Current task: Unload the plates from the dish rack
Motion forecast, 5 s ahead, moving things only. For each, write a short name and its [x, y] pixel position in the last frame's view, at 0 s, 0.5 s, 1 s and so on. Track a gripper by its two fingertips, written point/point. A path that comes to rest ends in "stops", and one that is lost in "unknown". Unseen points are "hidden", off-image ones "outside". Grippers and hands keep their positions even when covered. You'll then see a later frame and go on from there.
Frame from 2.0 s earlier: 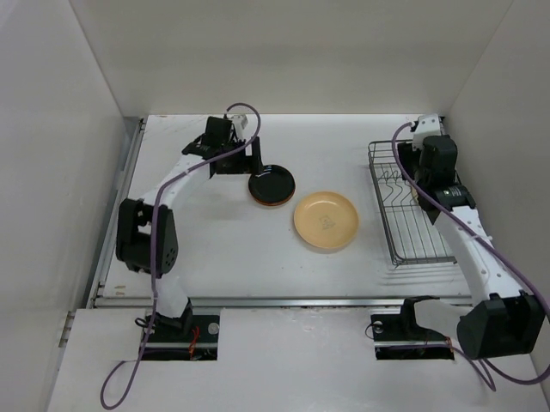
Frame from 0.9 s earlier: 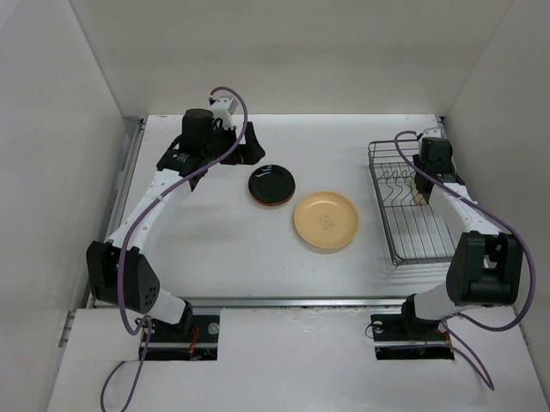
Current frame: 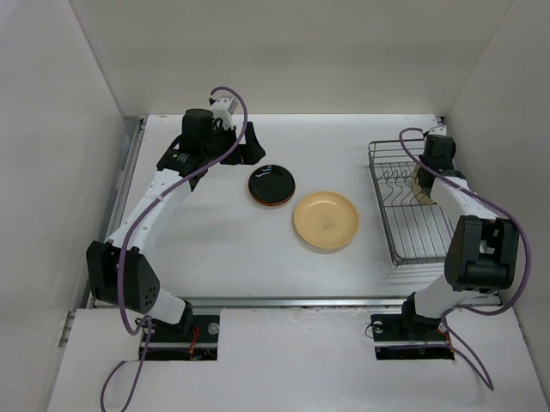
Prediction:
cream patterned plate: [426, 184] [431, 181] [441, 159] [377, 164] [316, 168] [293, 178] [285, 168] [269, 172] [266, 175] [268, 178] [271, 184]
robot's left gripper: [237, 150]/[265, 152] [237, 150]/[265, 152] [237, 150]/[265, 152] [262, 157]/[281, 166] [272, 164]/[286, 175] [279, 172]/[280, 173] [270, 166]/[272, 167] [254, 172]/[257, 172] [254, 176]/[256, 176] [252, 176]/[259, 176] [244, 177]/[264, 177]
robot's right gripper: [444, 177]/[448, 177] [445, 174]/[447, 174] [462, 161]/[463, 161] [395, 150]/[396, 149] [334, 159]/[335, 158] [309, 166]/[309, 165] [320, 163]/[337, 151] [398, 139]/[426, 138] [409, 139]/[436, 140] [412, 139]/[439, 139] [414, 139]/[442, 140]

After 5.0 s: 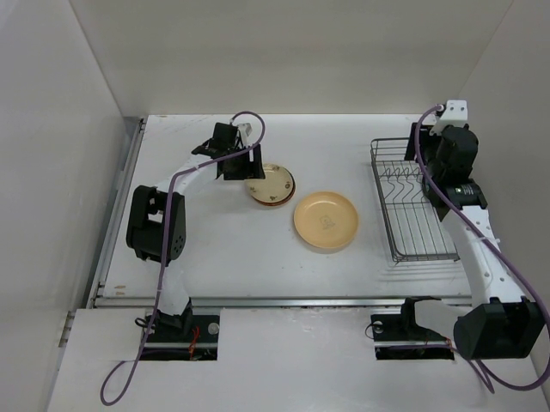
blue patterned plate: hidden [439, 179] [439, 179] [439, 179] [439, 179] [439, 179] [440, 177] [444, 172] [448, 166] [445, 142] [340, 176]
robot's left gripper: [245, 177]/[264, 177] [230, 162]/[259, 162] [225, 142]/[255, 143] [228, 145]/[258, 146] [228, 145]/[258, 146] [228, 145]/[258, 146] [229, 145]/[258, 146] [229, 146]/[258, 147] [230, 146]/[259, 147] [245, 152]/[270, 157] [272, 166]/[287, 176]
robot's right gripper: [413, 139]/[441, 139] [446, 144]/[476, 147] [444, 173]/[465, 172] [442, 175]/[459, 173] [449, 174]/[458, 173] [455, 173]/[457, 173] [456, 172]/[457, 172] [467, 161]/[468, 161] [466, 162]/[468, 161] [471, 144]/[472, 143] [361, 163]/[361, 163]

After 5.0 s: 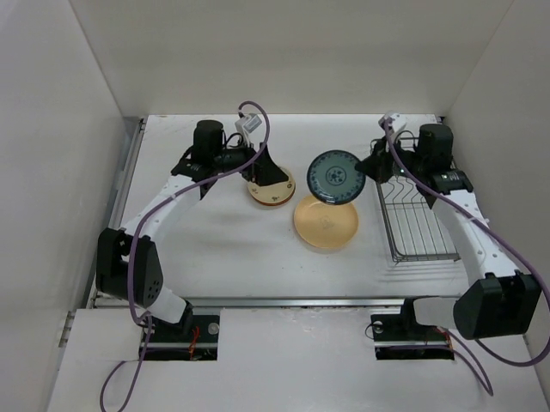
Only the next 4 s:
blue patterned plate: [336, 177] [313, 179] [302, 185] [290, 173] [273, 170] [268, 175] [269, 178] [270, 180] [271, 183]
robot's left gripper: [273, 167]/[288, 176] [279, 175]/[290, 185] [285, 182]/[285, 183] [277, 174]/[278, 174] [253, 170]/[255, 170] [252, 176]/[254, 176] [250, 178]/[256, 177] [239, 179]/[263, 176] [200, 142]/[232, 137]
robot's right gripper: [357, 165]/[358, 164] [330, 165]/[330, 165] [318, 171]/[318, 170] [332, 169]/[351, 154] [365, 150]/[390, 139] [367, 150]/[392, 139] [369, 149]/[394, 139] [372, 148]/[397, 139] [405, 141]/[438, 135]

